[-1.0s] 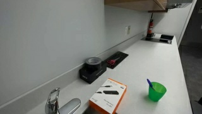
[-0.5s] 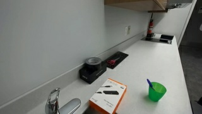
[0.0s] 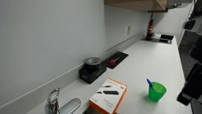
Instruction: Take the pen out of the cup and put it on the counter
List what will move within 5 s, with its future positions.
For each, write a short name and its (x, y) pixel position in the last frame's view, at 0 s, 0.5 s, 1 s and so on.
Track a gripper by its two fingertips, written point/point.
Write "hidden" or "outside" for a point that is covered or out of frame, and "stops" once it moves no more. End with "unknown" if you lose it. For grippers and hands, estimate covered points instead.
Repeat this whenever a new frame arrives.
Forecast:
blue-capped pen: (152, 87) (152, 87) (152, 87) (152, 87) (153, 88) (153, 88) (155, 82) (157, 73) (160, 64) (158, 77) (153, 82)
black robot gripper: (182, 102)/(194, 97) (174, 96)/(186, 91) (166, 91)/(177, 84) (159, 85)/(169, 78) (153, 85)/(162, 80) (147, 85)/(154, 82) (149, 78)/(155, 76) (154, 67)/(159, 66) (159, 55)/(163, 55) (153, 68)/(156, 68) (145, 71)/(151, 70)

